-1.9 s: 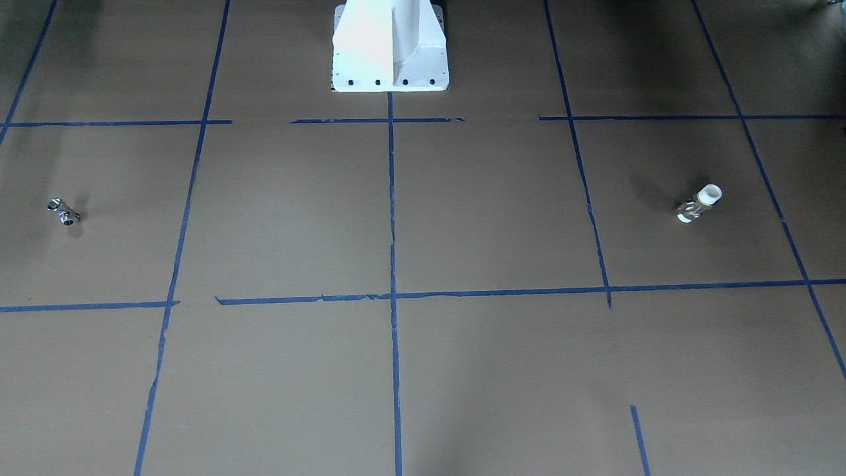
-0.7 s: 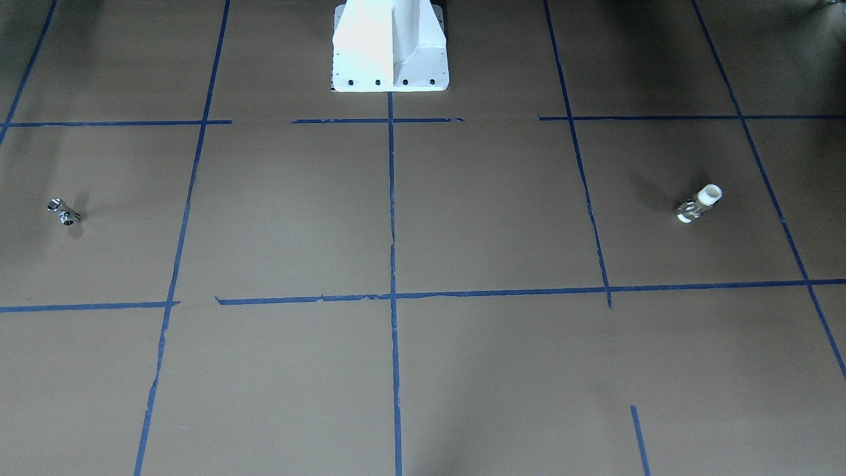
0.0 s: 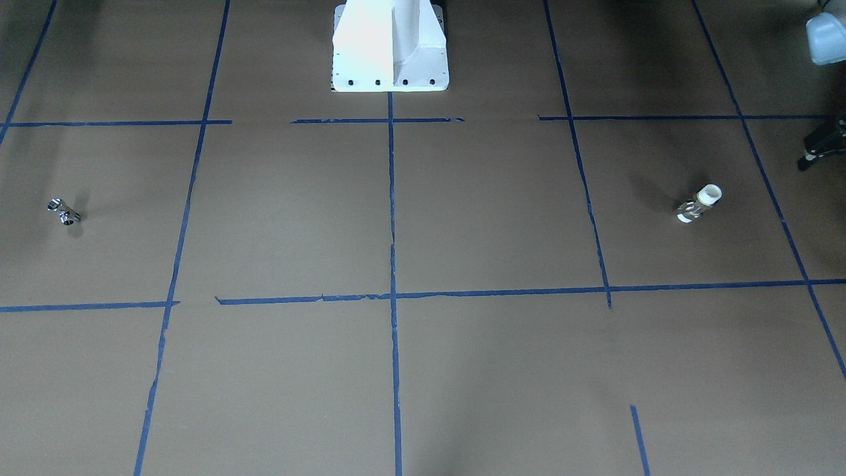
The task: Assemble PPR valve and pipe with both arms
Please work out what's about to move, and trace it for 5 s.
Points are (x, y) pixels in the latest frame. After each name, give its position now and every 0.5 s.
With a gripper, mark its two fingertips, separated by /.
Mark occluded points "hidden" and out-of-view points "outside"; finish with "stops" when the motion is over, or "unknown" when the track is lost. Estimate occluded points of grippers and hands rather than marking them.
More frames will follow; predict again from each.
white PPR valve with metal body: (699, 204) (699, 204) (699, 204) (698, 204) (697, 205) (657, 204) (599, 204) (495, 207) (410, 209) (401, 207) (397, 206)
robot's left gripper: outside/(801, 169) (778, 189)/(734, 185) (735, 193)/(692, 193) (722, 195)/(692, 196) (710, 197)/(694, 197) (676, 195)/(661, 198) (585, 186)/(570, 192) (472, 181)/(457, 189) (410, 201)/(395, 210) (403, 197)/(387, 206) (402, 197)/(386, 206)

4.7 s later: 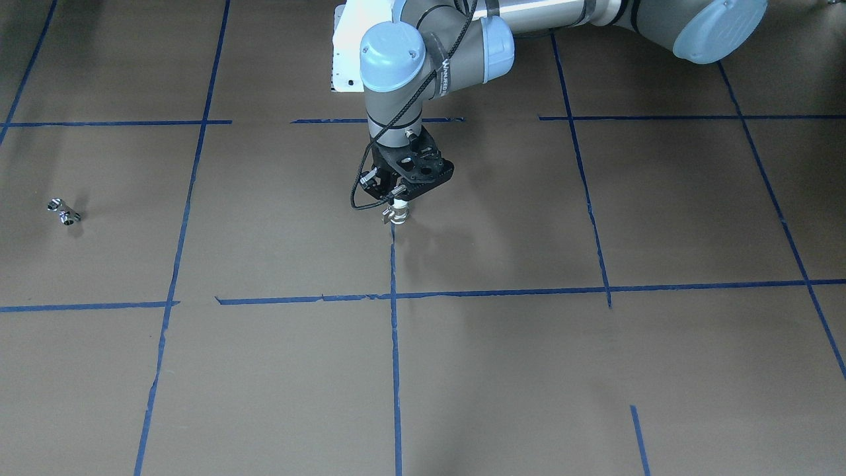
robot's left gripper: (402, 197)/(386, 205) (407, 196)/(384, 208) (420, 182)/(376, 200) (498, 169)/(450, 174) (661, 177)/(609, 171) (832, 176)/(781, 166) outside outside stops
robot's right gripper: outside outside outside outside outside outside (19, 197)/outside (68, 204)/(17, 218) (88, 201)/(40, 216) (88, 200)/(46, 213) (83, 205)/(68, 211)

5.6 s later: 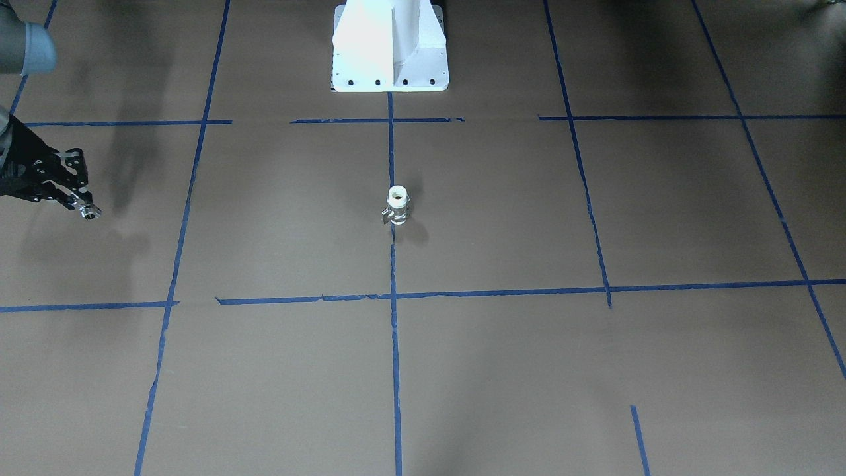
small chrome pipe fitting: (83, 206) (206, 183) (328, 161) (374, 158) (390, 175) (398, 183) stops
robot's right gripper: (115, 204)/(101, 209) (231, 189)/(217, 194) (344, 155)/(329, 160) (399, 162)/(384, 167) (408, 176)/(393, 181) (404, 176)/(389, 181) (410, 181)/(396, 186) (408, 183)/(394, 188) stops

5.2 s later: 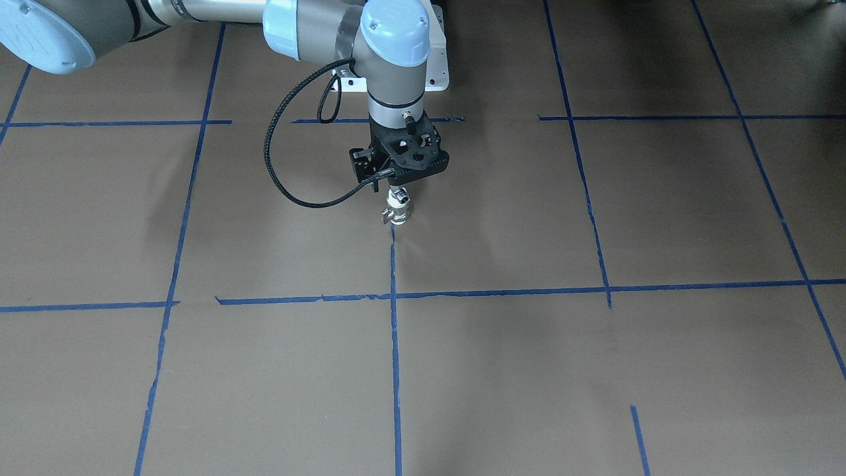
robot's right gripper: (414, 181)/(383, 191) (420, 179)/(370, 194) (348, 217)/(292, 235) (196, 259)/(137, 282) (41, 245)/outside outside outside outside stops

